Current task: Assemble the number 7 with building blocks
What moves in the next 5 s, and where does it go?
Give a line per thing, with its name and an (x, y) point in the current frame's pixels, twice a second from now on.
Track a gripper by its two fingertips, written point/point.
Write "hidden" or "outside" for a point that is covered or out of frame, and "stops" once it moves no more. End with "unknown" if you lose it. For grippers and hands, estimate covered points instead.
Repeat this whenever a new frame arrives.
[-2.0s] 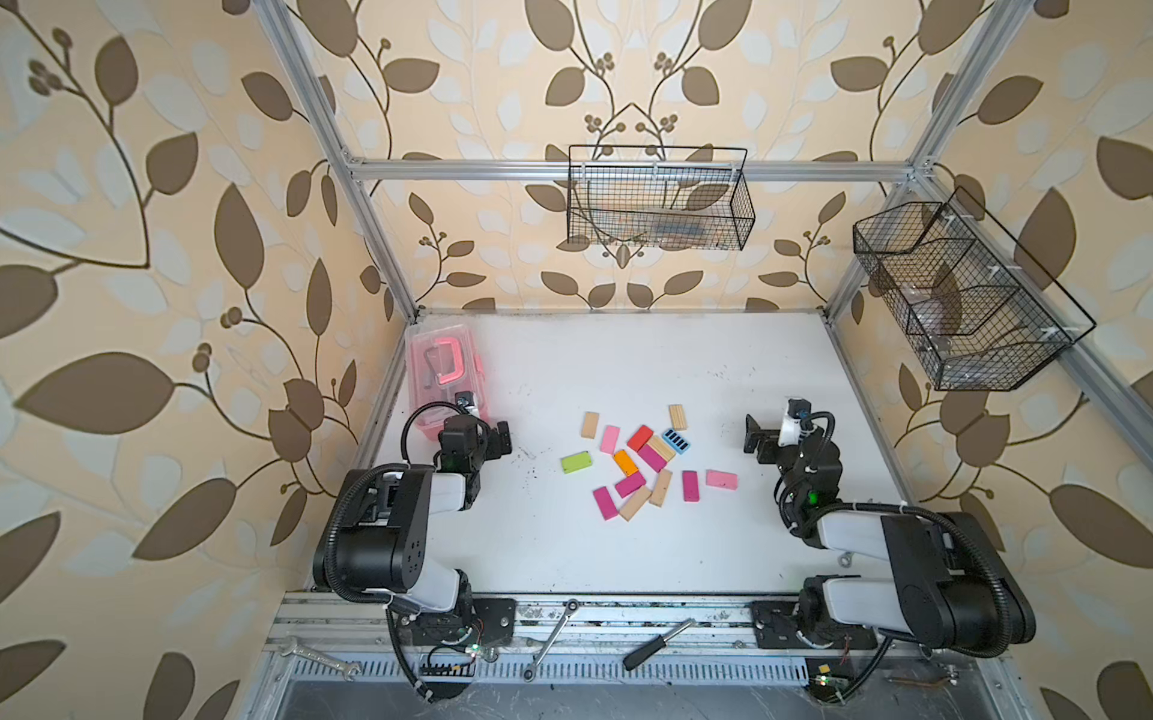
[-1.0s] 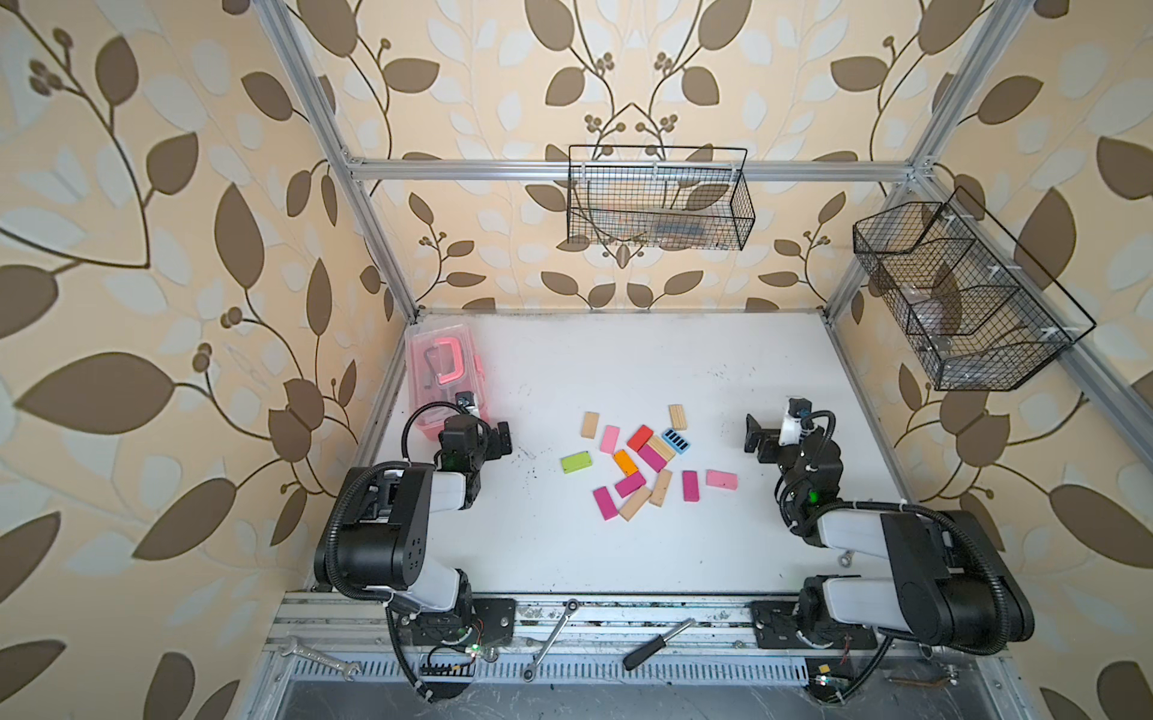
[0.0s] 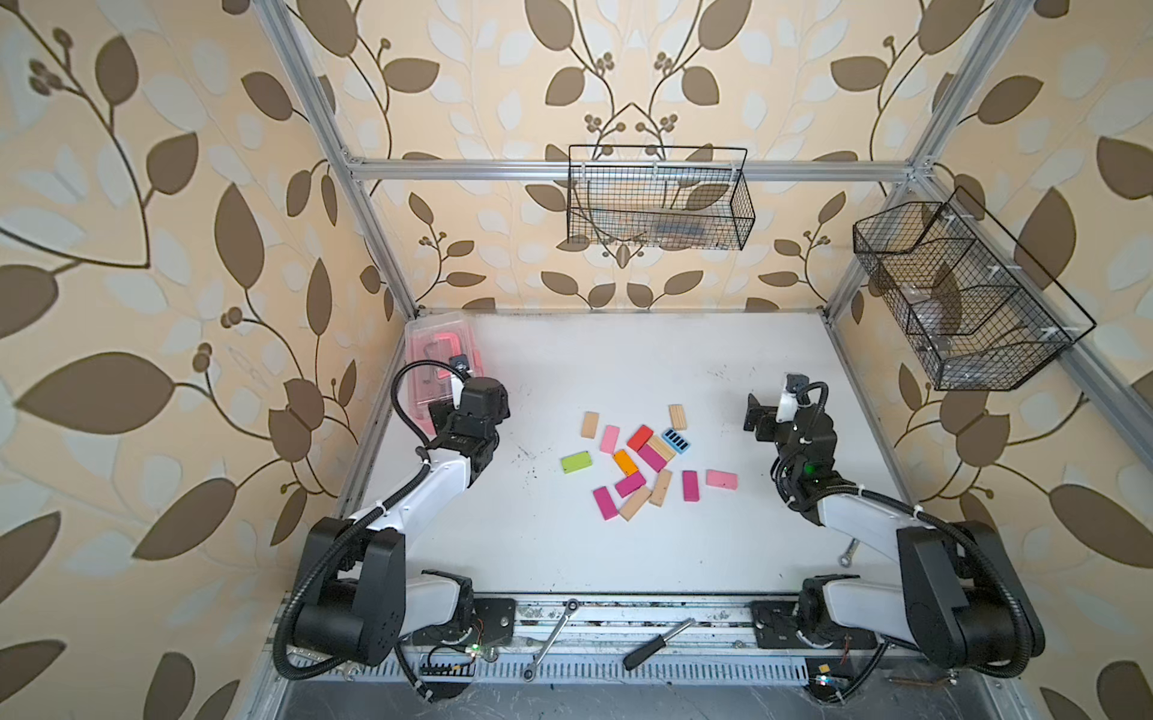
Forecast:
robot's left gripper: (443, 403)/(490, 391) (516, 424)/(561, 420) (561, 436)/(602, 441) (577, 418)/(607, 425) (570, 425)/(592, 430) (570, 413)/(581, 419) (576, 402)/(582, 411) (582, 410)/(585, 421) (570, 390)/(586, 421) (519, 368)/(561, 376) (513, 398)/(555, 395)
robot's right gripper: (750, 396)/(795, 397) (732, 360)/(779, 357) (668, 419)/(709, 404) (653, 437)/(692, 421) (665, 429)/(704, 417) (669, 431)/(705, 422) (671, 433)/(705, 426) (673, 436)/(707, 429) (652, 445)/(686, 433) (594, 441)/(623, 431) (597, 436)/(622, 432)

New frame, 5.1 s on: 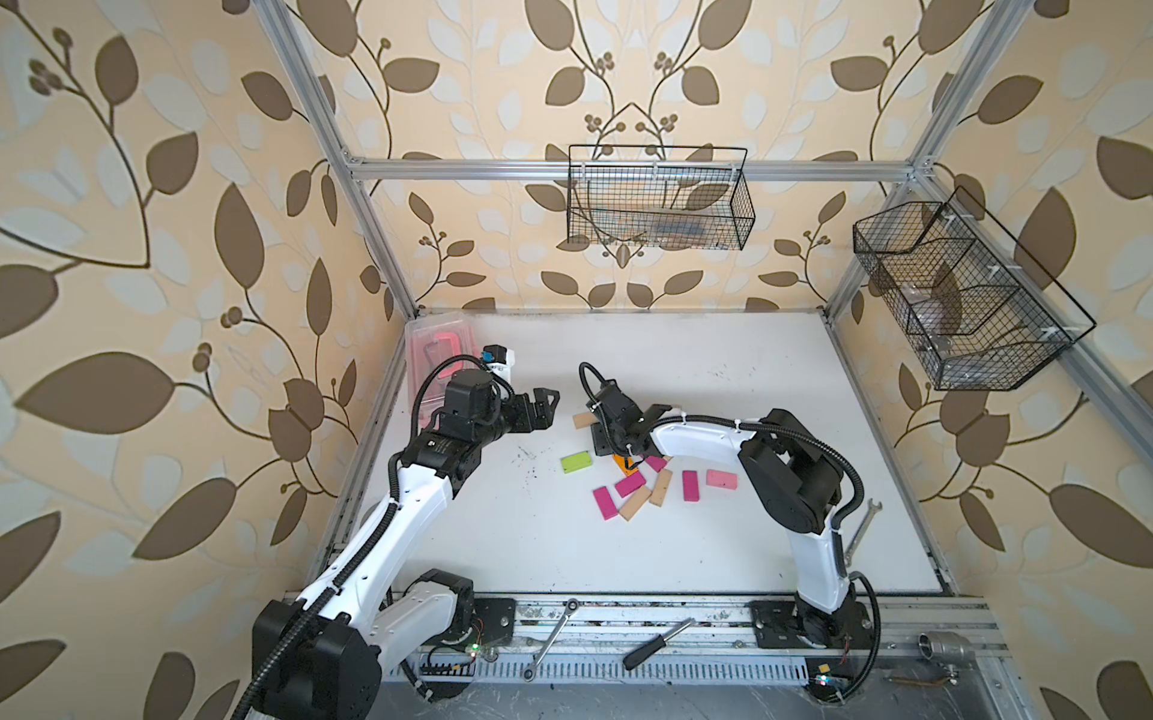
natural wood block: (587, 419) (587, 419) (587, 419) (587, 419) (584, 420) (568, 425) (552, 429) (537, 432) stops
light pink block: hidden hidden hidden (617, 401) (611, 415) (597, 426) (580, 430) (564, 434) stops
robot's left gripper: (516, 397)/(557, 395) (528, 396)/(567, 394) (531, 407)/(568, 402) (528, 421)/(566, 414) (524, 427)/(563, 418) (516, 421)/(556, 413) (491, 423)/(535, 413) (469, 417)/(517, 405) stops
robot's right gripper: (596, 439)/(619, 434) (606, 434)/(617, 430) (613, 435)/(619, 427) (615, 406)/(616, 397) (614, 418)/(611, 409) (590, 433)/(587, 422) (569, 441)/(569, 428) (558, 443)/(559, 430) stops

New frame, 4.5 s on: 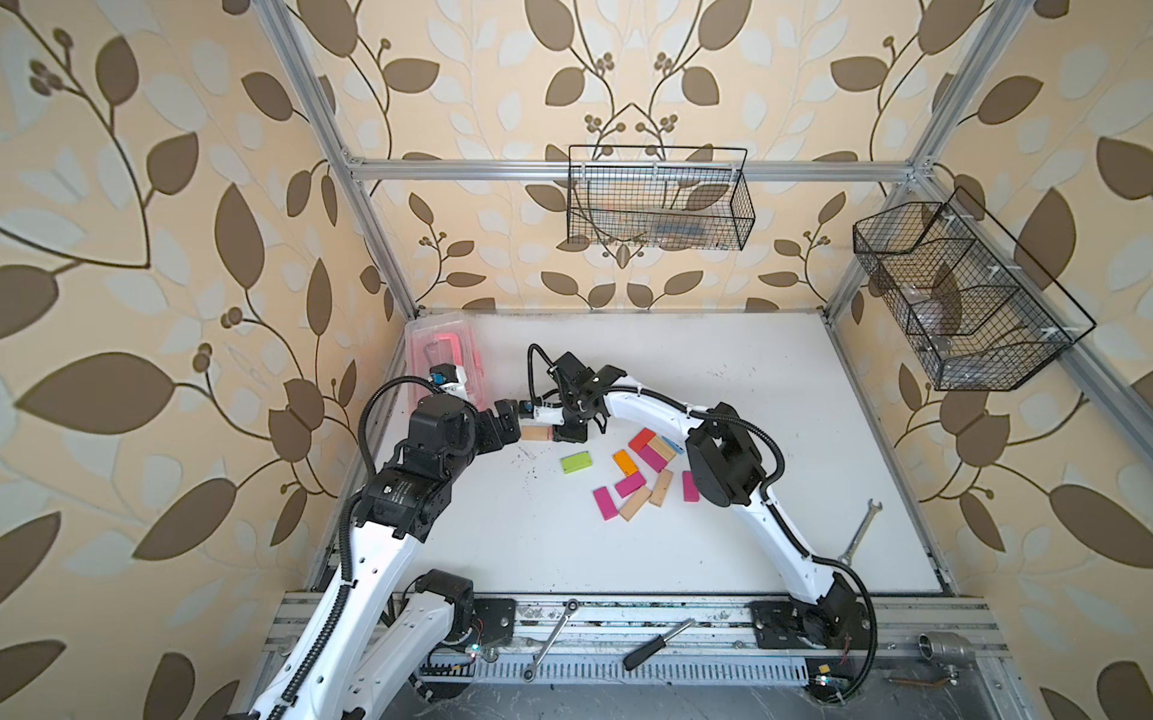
robot's left gripper: (468, 417)/(515, 404) (468, 417)/(516, 404) (467, 416)/(515, 404) (467, 416)/(515, 403) (464, 411)/(512, 399) (474, 406)/(521, 396) (457, 425)/(506, 411) (447, 429)/(497, 414) stops
robot's right gripper: (555, 438)/(555, 428) (552, 441)/(553, 431) (543, 440)/(544, 430) (543, 442)/(544, 429) (550, 448)/(552, 427) (586, 408)/(601, 369) (582, 482)/(586, 447) (577, 474)/(579, 452) (585, 460)/(586, 449) (575, 482)/(582, 473) (563, 463)/(575, 460)

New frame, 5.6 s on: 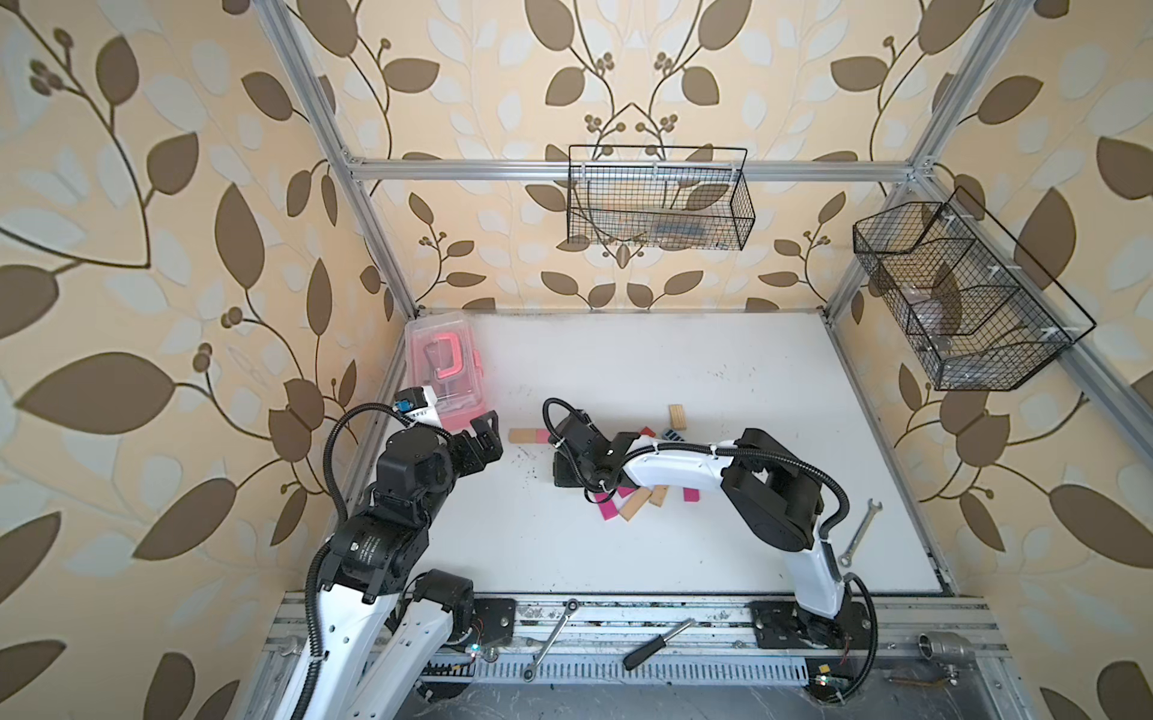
robot's left gripper: (446, 431)/(495, 415) (444, 432)/(493, 416) (446, 432)/(494, 416) (470, 440)/(514, 424) (514, 480)/(558, 473) (535, 469)/(568, 468) (544, 465)/(568, 465) stops
robot's right gripper: (555, 472)/(570, 472) (547, 460)/(559, 461) (543, 462)/(564, 463) (587, 420)/(629, 422) (636, 409)/(673, 401) (625, 431)/(657, 412) (626, 428)/(657, 408) (624, 427)/(655, 407) (620, 429)/(651, 409) stops

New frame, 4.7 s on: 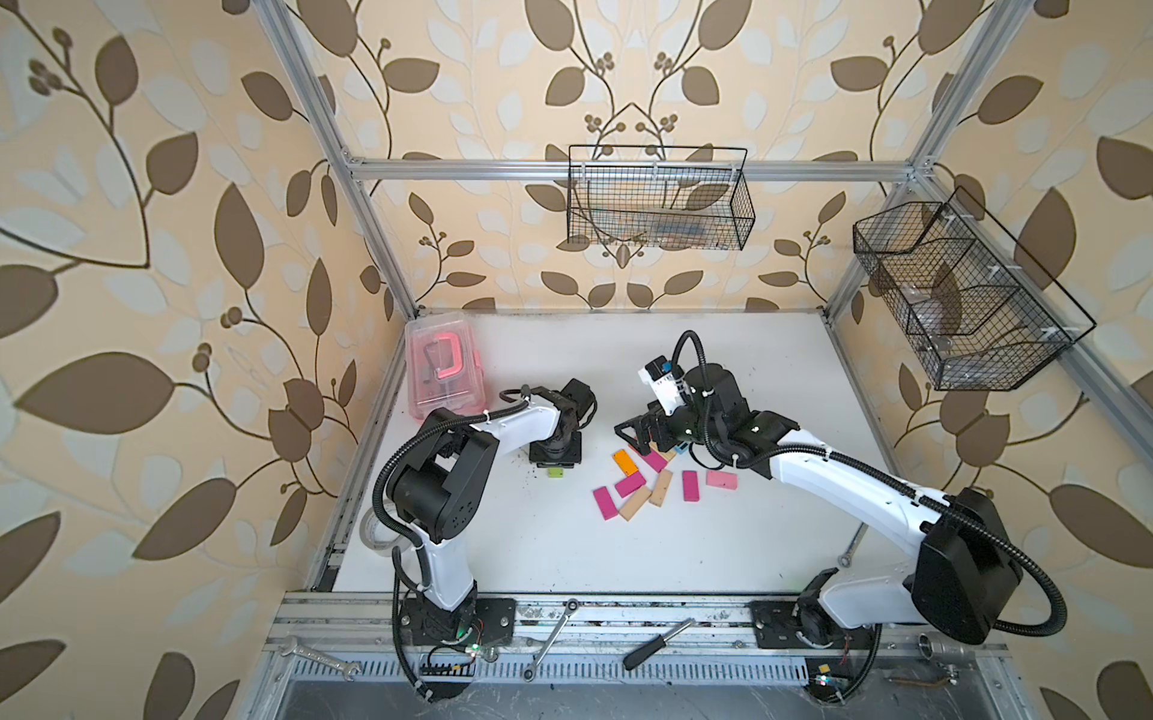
robot's left gripper: (550, 464)/(564, 464) (550, 463)/(564, 463) (551, 460)/(566, 461) (549, 459)/(564, 460) (550, 458)/(565, 458) (549, 457)/(568, 457) (536, 460)/(573, 460) (494, 443)/(543, 437) (479, 453)/(530, 449) stops
robot's right gripper: (616, 429)/(647, 409) (613, 432)/(644, 410) (612, 433)/(642, 412) (612, 433)/(642, 412) (612, 433)/(642, 412) (611, 434)/(641, 412) (611, 437)/(640, 415) (586, 510)/(613, 483) (585, 523)/(612, 505) (589, 514)/(604, 504) (557, 508)/(572, 501)

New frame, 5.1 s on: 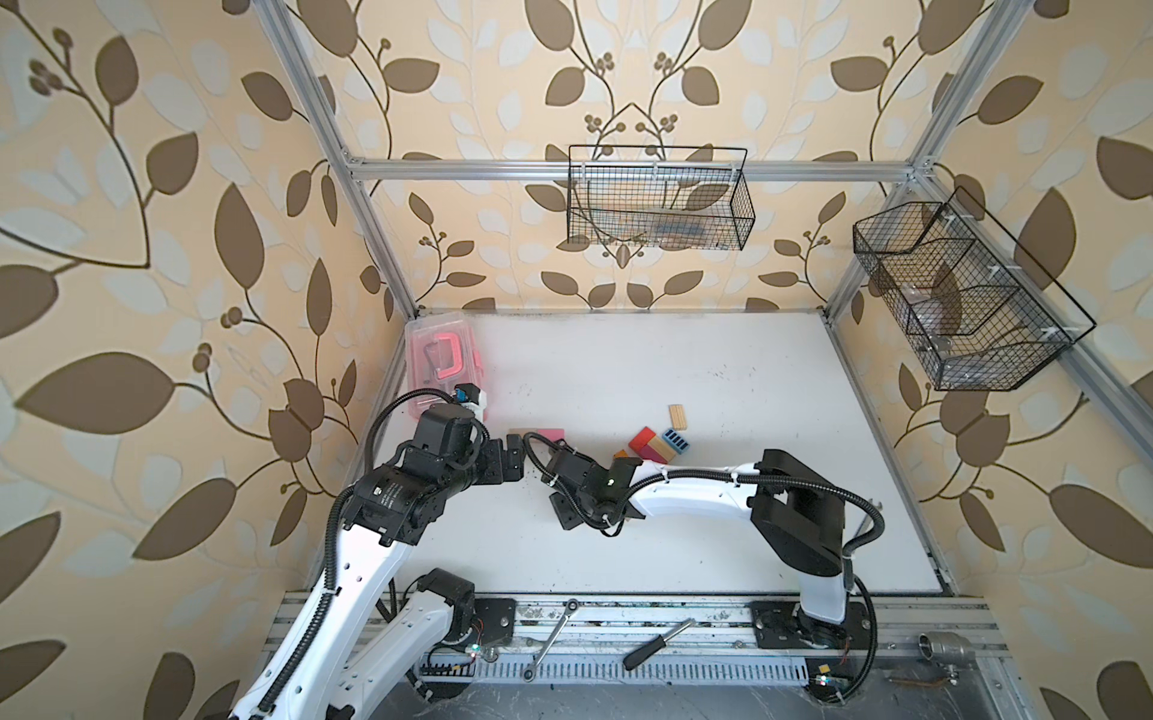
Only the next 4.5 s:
robot's left gripper: (474, 449)/(525, 447) (466, 448)/(518, 445) (466, 448)/(518, 445) (467, 454)/(518, 444) (510, 493)/(556, 478) (532, 506)/(567, 493) (542, 501)/(568, 490) (544, 500)/(561, 494) stops
robot's right gripper: (557, 509)/(578, 498) (574, 521)/(595, 503) (570, 526)/(579, 519) (553, 512)/(576, 503) (622, 446)/(650, 438) (636, 447)/(661, 431) stops

